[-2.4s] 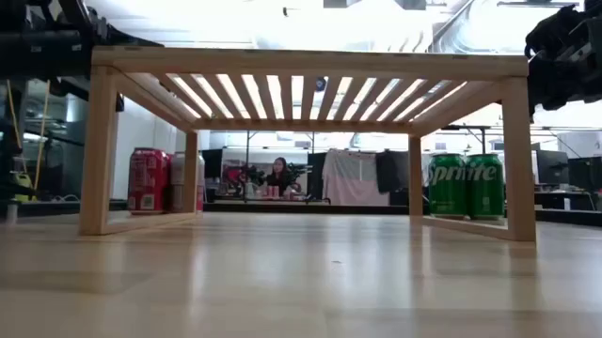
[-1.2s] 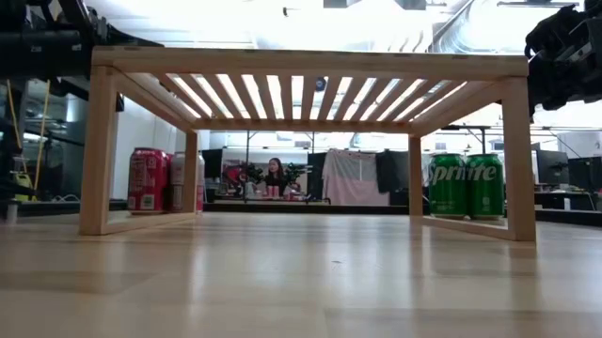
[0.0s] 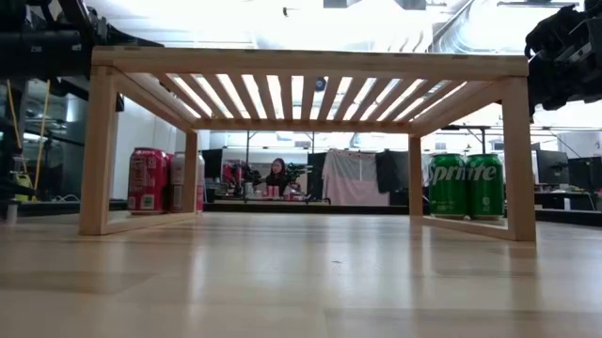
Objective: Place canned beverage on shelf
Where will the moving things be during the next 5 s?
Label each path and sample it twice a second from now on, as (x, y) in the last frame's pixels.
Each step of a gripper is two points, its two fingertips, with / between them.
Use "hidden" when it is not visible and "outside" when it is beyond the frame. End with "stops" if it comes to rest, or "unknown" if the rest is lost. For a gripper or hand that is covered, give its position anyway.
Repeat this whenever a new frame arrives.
robot's right gripper: (473, 96)/(473, 96) (473, 96)/(473, 96) (473, 96)/(473, 96) (472, 94)/(472, 94) (484, 11)/(484, 11) outside/(475, 7) (413, 45)/(441, 62) (422, 138)/(453, 138) (429, 169)/(458, 164) (418, 175)/(448, 174) (421, 175)/(447, 174)

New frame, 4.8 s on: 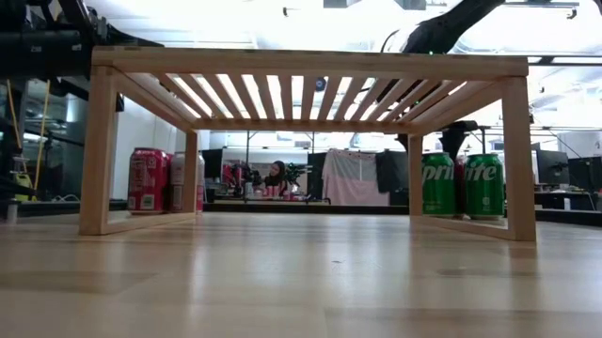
dark red soda can: (452, 186) (452, 186) (452, 186) (452, 186) (452, 186) (451, 181) (443, 160) (415, 98) hidden (385, 0) (379, 14)
robot's right gripper: (419, 176)/(448, 174) (421, 175)/(447, 174) (412, 158)/(445, 157) (436, 160)/(471, 155) (435, 175)/(470, 171) (438, 184)/(469, 182) (433, 154)/(459, 155) (381, 43)/(396, 59) outside outside (367, 24)/(376, 41)

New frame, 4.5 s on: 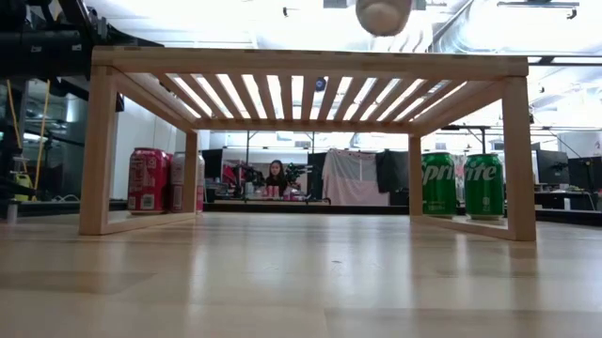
dark red soda can: (385, 0) (379, 14) (374, 28) (370, 37) (368, 41) (365, 47) (361, 54) stops
robot's right gripper: outside (367, 24)/(376, 41) (365, 22)/(378, 44) (361, 27)/(375, 51) (361, 28)/(374, 52) (357, 38)/(371, 60) (352, 42)/(366, 63) (356, 37)/(369, 62) (356, 30)/(370, 63) (366, 2)/(377, 43) outside/(393, 23)

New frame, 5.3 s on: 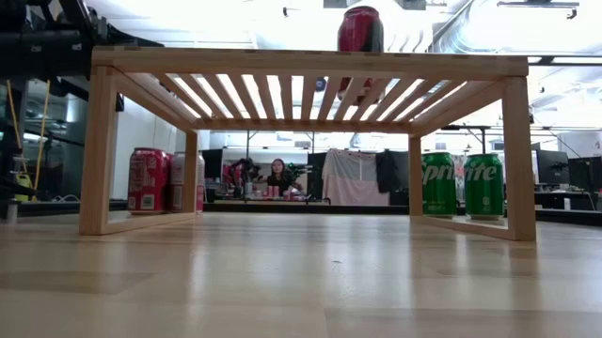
dark red soda can: (361, 54) (361, 54) (361, 54) (361, 54) (361, 54) (361, 54) (361, 54) (361, 54) (361, 55) hidden (363, 0)
robot's left gripper: (163, 44)/(163, 43) (163, 44)/(163, 43) (163, 44)/(163, 44) (164, 47)/(164, 47) (161, 19)/outside outside outside stops
robot's right gripper: outside/(405, 4) (422, 4)/(430, 50) outside/(417, 4) outside/(416, 2) outside/(416, 2) outside/(422, 32) (405, 19)/(407, 62) (361, 57)/(365, 83) (346, 48)/(355, 77) outside outside

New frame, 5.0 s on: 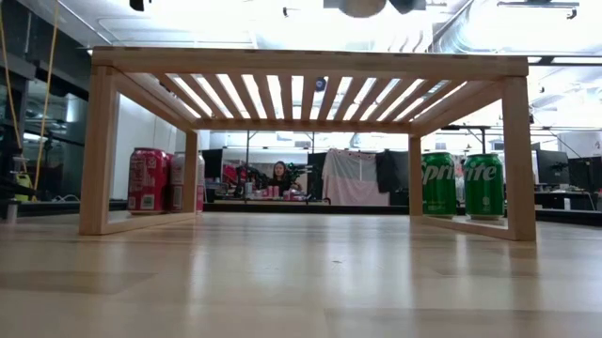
dark red soda can: (363, 0) (385, 50) (399, 62) (396, 76) stops
red cola can with white print: (148, 181) (148, 181) (148, 181) (148, 181) (148, 181) (148, 181) (148, 181) (148, 181) (148, 181) (148, 181) (134, 188)
robot's left gripper: outside outside outside outside outside outside outside outside (113, 92)/(146, 92) (129, 135)/(162, 135) (141, 151)/(172, 152)
robot's right gripper: outside (371, 51)/(386, 63) (382, 57)/(399, 73) (378, 78)/(396, 91) (377, 77)/(399, 93) (388, 46)/(408, 69) outside outside outside outside outside

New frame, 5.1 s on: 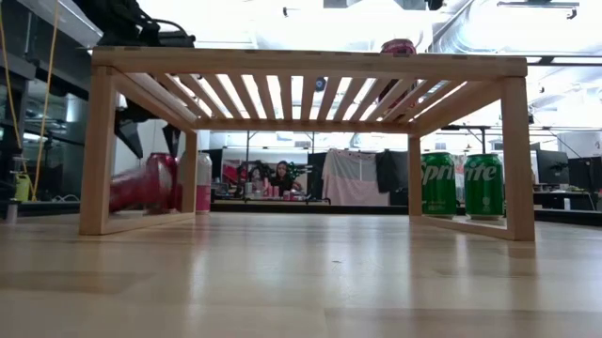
red cola can with white print: (131, 190) (114, 197) (112, 197) (109, 197) (108, 197) hidden hidden hidden hidden hidden hidden
robot's left gripper: (141, 150)/(172, 151) (138, 145)/(164, 145) (119, 161)/(123, 169) (119, 185)/(107, 193) (110, 186)/(102, 193) (126, 127)/(126, 129) outside outside outside outside outside

